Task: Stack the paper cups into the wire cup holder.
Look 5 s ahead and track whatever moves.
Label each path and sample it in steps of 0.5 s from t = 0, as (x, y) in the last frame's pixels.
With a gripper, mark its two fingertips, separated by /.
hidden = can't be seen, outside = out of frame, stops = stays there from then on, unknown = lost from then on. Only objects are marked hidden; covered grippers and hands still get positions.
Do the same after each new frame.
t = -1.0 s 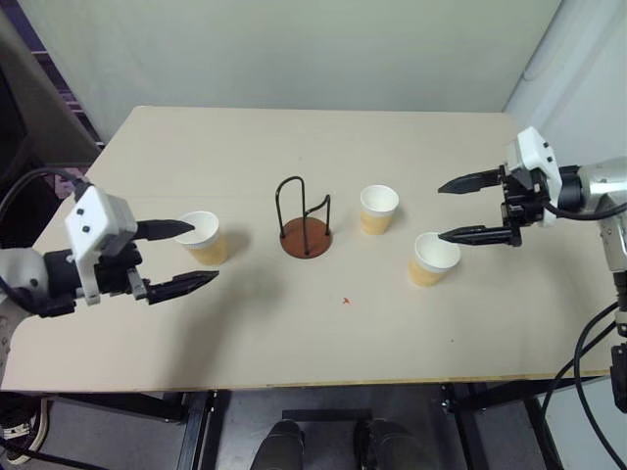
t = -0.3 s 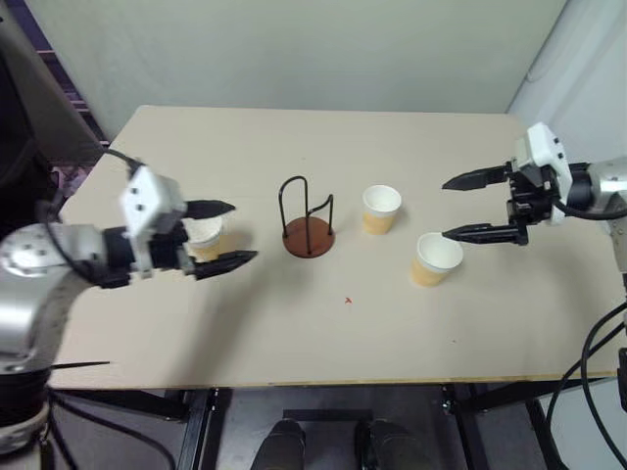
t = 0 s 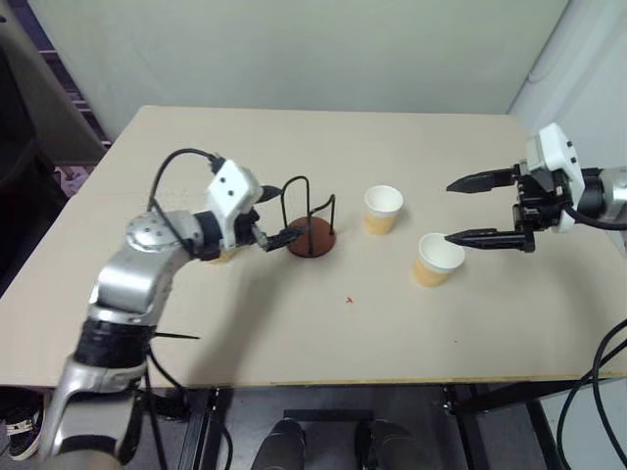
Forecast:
wire cup holder with wooden base: (309, 222) (312, 223) (319, 226) (352, 278) (356, 285) (352, 284) (349, 284) (345, 285) (342, 285) stops
yellow and white paper cup: (438, 259) (441, 259) (441, 259) (441, 259) (441, 259) (436, 259) (427, 237) (413, 202) (385, 208) (348, 260) (339, 277)
yellow and white paper cup: (384, 210) (384, 210) (384, 210) (384, 210) (384, 209) (379, 209) (375, 209) (369, 209) (365, 208) (364, 208) (363, 204)
yellow and white paper cup: (208, 238) (208, 239) (206, 239) (209, 239) (207, 240) (202, 242) (198, 244) (192, 247) (188, 249) stops
left gripper: (283, 190)/(307, 229) (310, 207)/(327, 229) (324, 222)/(328, 231) (357, 279)/(359, 287) (361, 289)/(364, 298) (335, 283)/(347, 320) (287, 267)/(302, 308) (233, 248)/(249, 294) (206, 236)/(223, 284) (211, 233)/(229, 281) (212, 232)/(231, 278)
right gripper: (446, 189)/(444, 238) (447, 191)/(442, 239) (451, 194)/(446, 242) (453, 242)/(454, 289) (446, 244)/(449, 292) (432, 239)/(433, 284) (422, 231)/(421, 263) (414, 211)/(409, 227) (391, 220)/(386, 232) (354, 229)/(363, 265) (350, 192)/(359, 241)

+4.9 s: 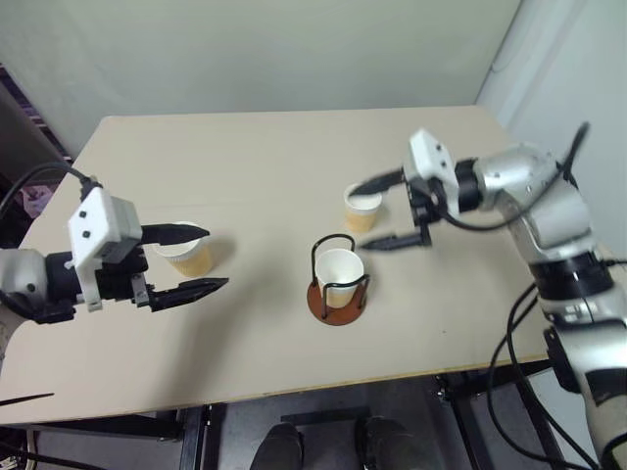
yellow and white paper cup: (362, 208) (363, 188) (363, 169) (375, 163) (355, 219) (336, 263) (334, 273) (334, 273) (338, 273) stops
yellow and white paper cup: (183, 250) (184, 250) (185, 250) (184, 252) (178, 252) (175, 252) (177, 250) (170, 247) (250, 195) (300, 216) (337, 259)
left gripper: (211, 233)/(229, 279) (217, 229)/(237, 276) (224, 225)/(244, 272) (229, 225)/(249, 271) (237, 233)/(255, 279) (210, 220)/(231, 267) (169, 227)/(190, 269) (170, 249)/(179, 262) (235, 203)/(250, 215) (284, 213)/(287, 237) (326, 241)/(312, 279)
right gripper: (348, 195)/(359, 247) (359, 178)/(362, 217) (369, 161)/(365, 187) (399, 157)/(385, 175) (369, 215)/(361, 234) (352, 211)/(366, 258) (347, 175)/(357, 228) (354, 166)/(359, 219) (414, 183)/(423, 236) (439, 190)/(444, 241) (450, 192)/(450, 242)

